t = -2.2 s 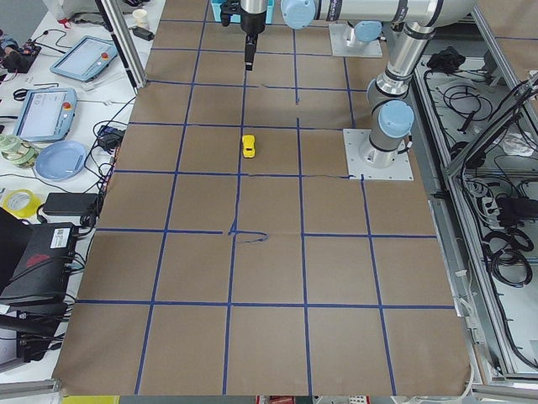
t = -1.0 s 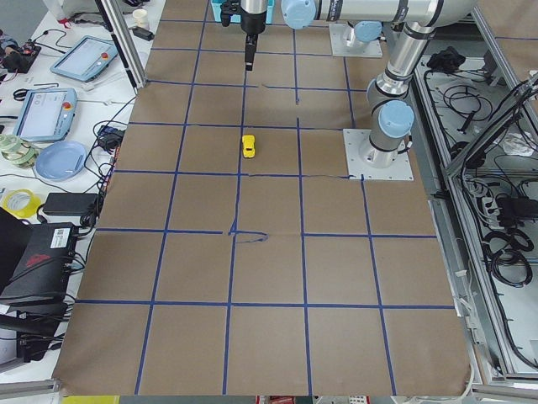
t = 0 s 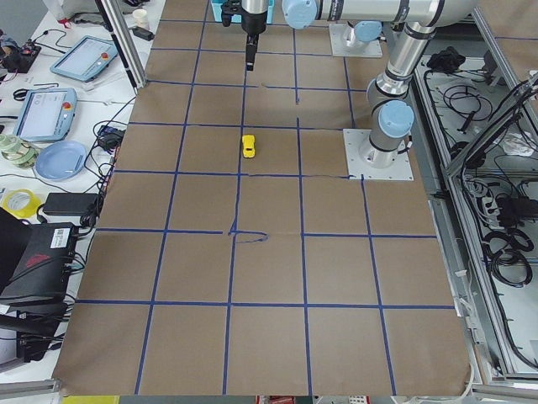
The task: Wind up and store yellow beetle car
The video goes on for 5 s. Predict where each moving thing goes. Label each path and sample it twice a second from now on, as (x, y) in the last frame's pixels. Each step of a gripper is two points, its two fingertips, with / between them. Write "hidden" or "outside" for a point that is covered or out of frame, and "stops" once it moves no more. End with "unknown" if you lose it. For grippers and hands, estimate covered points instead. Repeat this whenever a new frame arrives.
right gripper: (250, 70)/(250, 62) (249, 71)/(250, 64) (243, 83)/(250, 75) (236, 95)/(251, 87) (229, 107)/(252, 100) (231, 121)/(254, 116) (234, 135)/(256, 133) (237, 139)/(256, 136) (239, 142)/(256, 140) (241, 146)/(256, 144) (242, 151)/(255, 149)

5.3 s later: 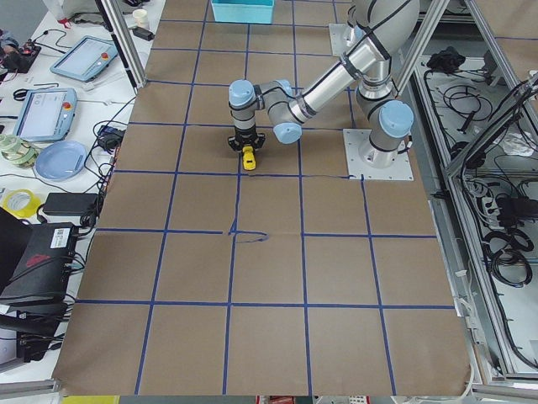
yellow beetle toy car: (249, 158) (249, 164) (249, 168) hidden hidden hidden hidden (234, 56) stops
right gripper: (242, 154)/(255, 152) (242, 159)/(255, 158) (241, 163)/(254, 163) (234, 156)/(251, 153) (226, 148)/(248, 144) (221, 130)/(243, 124) (221, 92)/(237, 84) (225, 66)/(234, 58) (236, 58)/(238, 51) (241, 66)/(242, 58) (242, 68)/(244, 61)

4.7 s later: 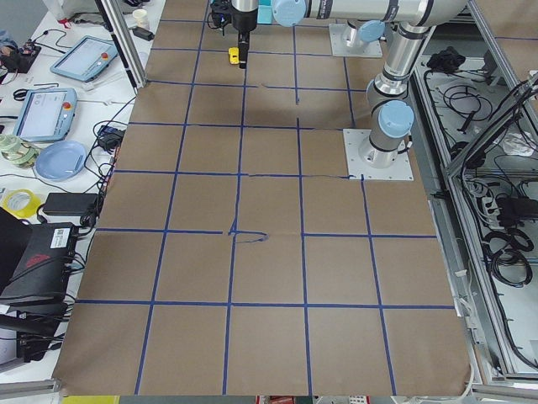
yellow beetle toy car: (234, 56) (234, 56) (234, 56) (231, 47) (228, 37) (224, 27) hidden hidden hidden hidden hidden
left gripper: (224, 35)/(242, 34) (224, 44)/(242, 43) (224, 53)/(241, 51) (223, 46)/(238, 45) (221, 36)/(234, 35) (219, 26)/(230, 25) outside outside outside outside outside

